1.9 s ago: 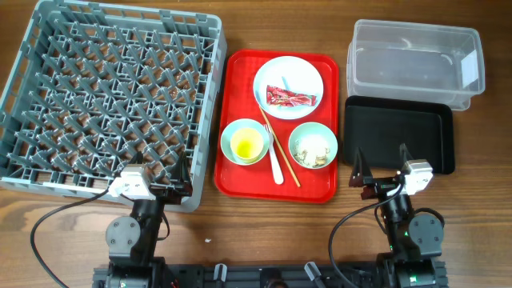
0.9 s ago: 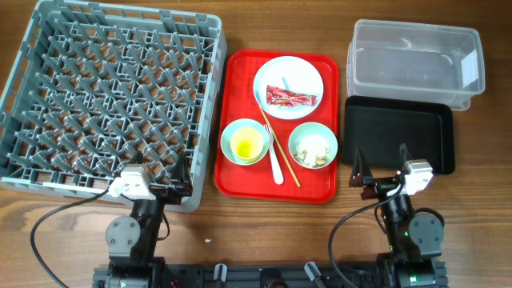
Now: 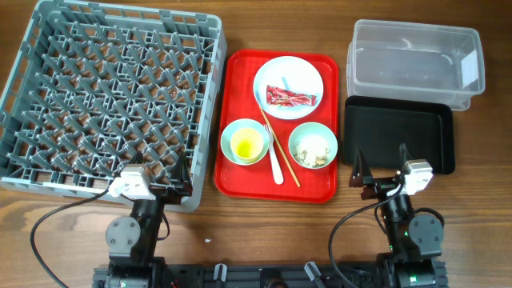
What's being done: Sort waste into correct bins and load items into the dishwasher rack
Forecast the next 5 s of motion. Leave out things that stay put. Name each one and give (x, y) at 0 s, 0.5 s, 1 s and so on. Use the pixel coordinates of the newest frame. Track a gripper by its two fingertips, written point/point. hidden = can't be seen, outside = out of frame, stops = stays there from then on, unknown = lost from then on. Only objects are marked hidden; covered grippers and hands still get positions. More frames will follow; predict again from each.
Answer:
red wrapper: (290, 98) (290, 98) (290, 98) (290, 98) (290, 98) (290, 98) (290, 98) (290, 98) (289, 91) (305, 50) (396, 16)
robot's left gripper: (140, 153)/(180, 153) (135, 150)/(176, 147) (133, 139)/(175, 132) (134, 137)/(176, 130) stops
robot's right gripper: (358, 148)/(400, 145) (352, 139)/(393, 136) (331, 107)/(368, 100) (327, 100)/(361, 82) (329, 89)/(364, 69) (322, 72)/(351, 41) (292, 101)/(310, 76) (288, 111)/(305, 91) (299, 102)/(299, 102) (322, 67)/(322, 66) (395, 36)/(395, 36)

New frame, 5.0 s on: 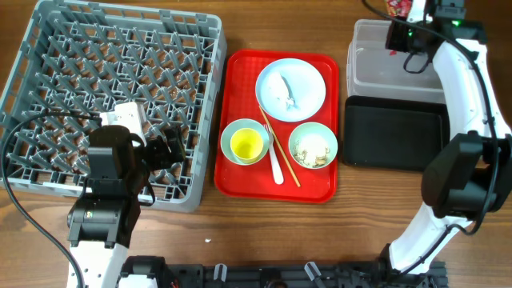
red wrapper: (396, 16) (390, 34) (378, 65) hidden hidden (378, 65) (378, 65) (378, 65) (378, 65) hidden (380, 65)
crumpled white napkin: (282, 90) (282, 90) (282, 90) (282, 90) (282, 90) (282, 89) (293, 87) (366, 66) (384, 63) hidden (390, 78)
robot's right gripper: (395, 36)/(395, 36) (382, 48)/(391, 50) (365, 50)/(398, 60) (327, 52)/(363, 51) (270, 76)/(299, 66) (277, 91)/(291, 89) (289, 92)/(290, 92) (370, 45)/(374, 47) (372, 44)/(399, 57) (351, 68)/(382, 76) (290, 108)/(321, 114)

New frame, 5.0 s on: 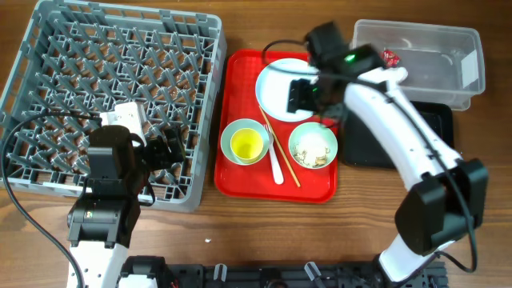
green bowl: (313, 146) (313, 146) (313, 145) (311, 145) (311, 143) (323, 140) (345, 133) (366, 126) (364, 121) (387, 113) (400, 113)
rice and food scraps: (312, 150) (312, 150) (312, 150) (311, 150) (311, 148) (322, 145) (346, 139) (370, 133) (370, 136) (376, 138) (388, 137)
robot's right gripper: (290, 108)/(321, 114) (286, 129)/(311, 137) (283, 133)/(304, 140) (283, 138)/(292, 141) (289, 139)/(290, 139) (293, 128)/(293, 128) (333, 101)/(333, 101) (354, 116)/(354, 116) (365, 108)/(365, 109) (399, 101)/(399, 102) (414, 99)/(414, 99)

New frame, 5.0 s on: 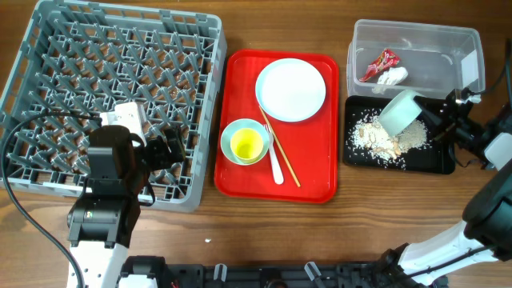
green bowl: (400, 113) (374, 114) (364, 102) (340, 74) (286, 91) (282, 95) (277, 98) stops
yellow cup: (246, 144) (246, 144) (246, 144) (246, 144) (246, 144) (246, 144) (246, 144) (246, 144) (246, 144) (252, 123) (258, 103)
robot's right gripper: (414, 99)/(414, 99) (384, 100)/(383, 100) (360, 91)/(360, 92) (322, 68)/(323, 68) (277, 95)/(277, 95) (260, 114)/(263, 112) (252, 91)/(264, 85) (262, 134)/(276, 131) (257, 139)/(271, 135) (258, 142)/(260, 142) (262, 117)/(263, 117)

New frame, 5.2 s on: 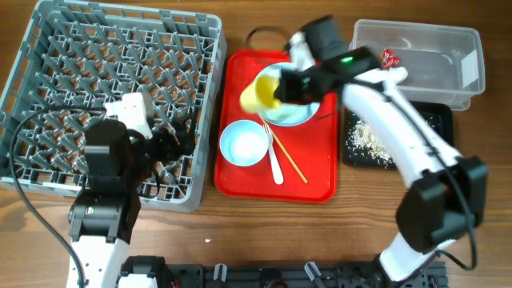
yellow cup: (261, 94) (251, 94) (242, 94) (232, 94) (223, 94) (213, 94) (167, 110) (131, 131) (131, 144) stops
robot's left gripper: (155, 116)/(193, 114) (206, 83)/(229, 97) (221, 86)/(239, 105) (227, 92)/(240, 108) (229, 94)/(238, 105) (202, 96)/(215, 100) (154, 118)/(166, 113) (117, 147)/(132, 139) (120, 152)/(135, 144) (119, 144)/(135, 136) (118, 145)/(134, 137)
robot's right gripper: (278, 92)/(279, 92) (269, 85)/(270, 85) (253, 94)/(253, 94) (242, 103)/(242, 103) (238, 104)/(241, 105) (263, 92)/(273, 96) (306, 99)/(323, 101) (335, 92)/(355, 95) stops

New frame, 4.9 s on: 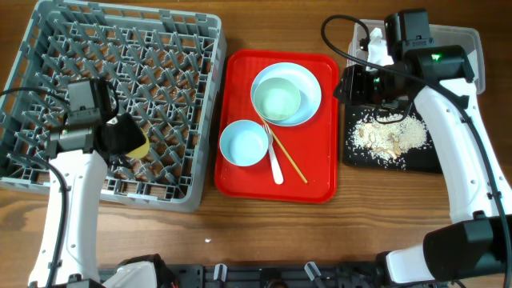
yellow cup: (133, 142) (128, 149) (128, 150) (135, 152) (137, 152) hidden (134, 149) stops
light blue bowl: (244, 142) (244, 142) (244, 142) (244, 142) (244, 142) (244, 142) (244, 142) (243, 141) (243, 136) (220, 97) (185, 59)
robot's left gripper: (119, 144)/(134, 136) (112, 151)/(129, 142) (112, 153)/(129, 144) (109, 164)/(145, 146) (103, 144)/(141, 124) (185, 85)/(221, 82) (248, 125)/(277, 133) (254, 143)/(265, 147) (260, 145)/(260, 145) (257, 95)/(257, 95) (172, 29)/(172, 29)
robot's right gripper: (335, 93)/(355, 97) (335, 93)/(355, 97) (335, 93)/(355, 97) (335, 94)/(356, 98) (328, 93)/(363, 100) (353, 85)/(390, 101) (385, 83)/(420, 106) stops

